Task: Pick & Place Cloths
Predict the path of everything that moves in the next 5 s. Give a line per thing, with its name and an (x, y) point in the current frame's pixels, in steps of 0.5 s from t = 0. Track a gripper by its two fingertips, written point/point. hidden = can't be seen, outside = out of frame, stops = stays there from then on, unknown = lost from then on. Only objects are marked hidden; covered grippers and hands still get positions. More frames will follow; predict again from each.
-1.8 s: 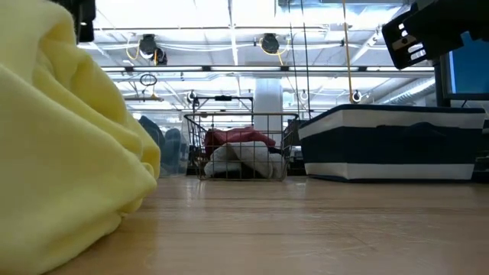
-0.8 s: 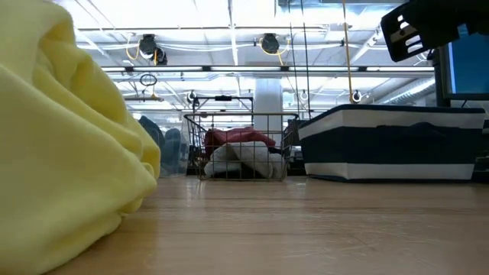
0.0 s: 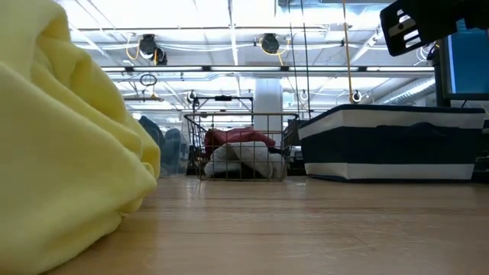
yellow cloth: (53, 145) (53, 145) (55, 164) (76, 157) (136, 111) (190, 69) (234, 31) (277, 0) (321, 7) (339, 25) (347, 42)
robot's left gripper: outside outside outside (0, 262)/outside (157, 159)/(152, 161) outside outside outside outside outside outside
robot's right gripper: outside/(405, 15) outside/(405, 15) outside/(405, 14) outside/(405, 14) outside outside outside outside outside outside outside

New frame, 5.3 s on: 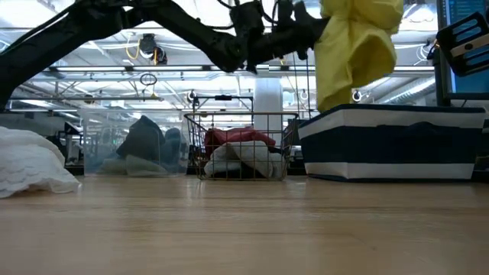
yellow cloth: (357, 50) (363, 65) (369, 79) (374, 90) hidden hidden hidden hidden hidden hidden hidden
robot's left gripper: (340, 16)/(340, 14) (350, 43)/(351, 41) (353, 51)/(355, 49) (352, 69)/(356, 63) (345, 47)/(351, 35) (318, 18)/(322, 8) (228, 12)/(229, 11) (123, 26)/(123, 25) outside outside outside

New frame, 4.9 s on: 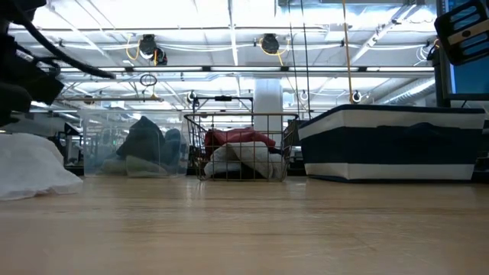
white cloth: (23, 167) (24, 165) (75, 137) (122, 99) (176, 76) (168, 61) (190, 57) (161, 54) (183, 59) (206, 64) (313, 65)
robot's left gripper: outside outside (34, 179)/(36, 180) (172, 89)/(173, 80) outside outside outside outside outside outside outside

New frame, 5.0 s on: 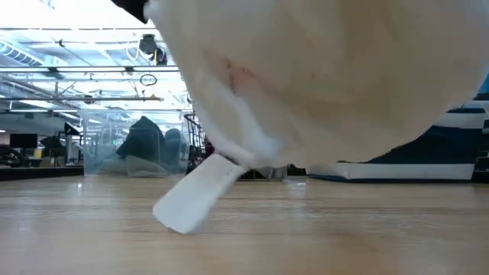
white cloth: (313, 65) (340, 34) (355, 0) (347, 15) (343, 34) (353, 69) (355, 103) (355, 121) hidden hidden hidden
robot's left gripper: outside (285, 1)/outside outside (285, 42)/(284, 6) (272, 72)/(274, 42) (266, 84)/(269, 57) (267, 87)/(271, 67) (267, 86)/(271, 66) (267, 83)/(270, 59) (267, 80)/(269, 54) (269, 71)/(270, 42)
robot's right gripper: outside outside outside outside outside (348, 14)/(349, 10) (356, 69)/(356, 66) (363, 99)/(364, 96) (362, 126)/(363, 124) (372, 144)/(374, 143) (371, 147)/(376, 147)

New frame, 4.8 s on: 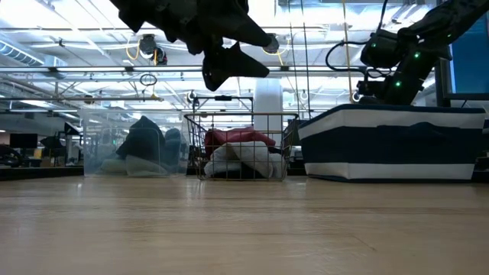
robot's left gripper: (269, 73)/(270, 45) (268, 67)/(268, 36) (266, 60)/(262, 25) (264, 60)/(258, 25) (261, 64)/(253, 32) (251, 55)/(244, 26) (175, 29)/outside (138, 43)/(114, 19) (126, 70)/(103, 51) (134, 85)/(118, 69) (140, 89)/(127, 74)
robot's right gripper: (373, 147)/(376, 147) (371, 149)/(379, 149) (375, 134)/(385, 135) (383, 124)/(393, 128) (377, 102)/(387, 109) (396, 87)/(405, 98) (411, 51)/(413, 69) (408, 19)/(403, 33) outside (373, 49)/(373, 49) (372, 76)/(372, 76)

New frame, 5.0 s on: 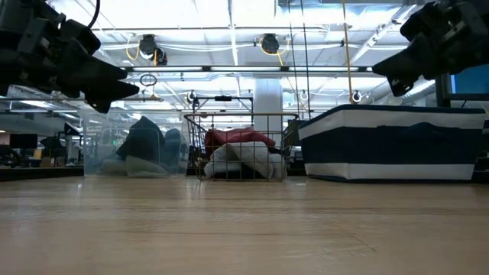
robot's left gripper: (140, 89)/(127, 74) (142, 90)/(131, 79) (145, 98)/(139, 90) (146, 102)/(146, 96) stops
robot's right gripper: (372, 76)/(372, 76) (377, 81)/(377, 81) (395, 75)/(395, 75) (385, 89)/(385, 89) (393, 86)/(393, 86) (391, 55)/(390, 55) stops

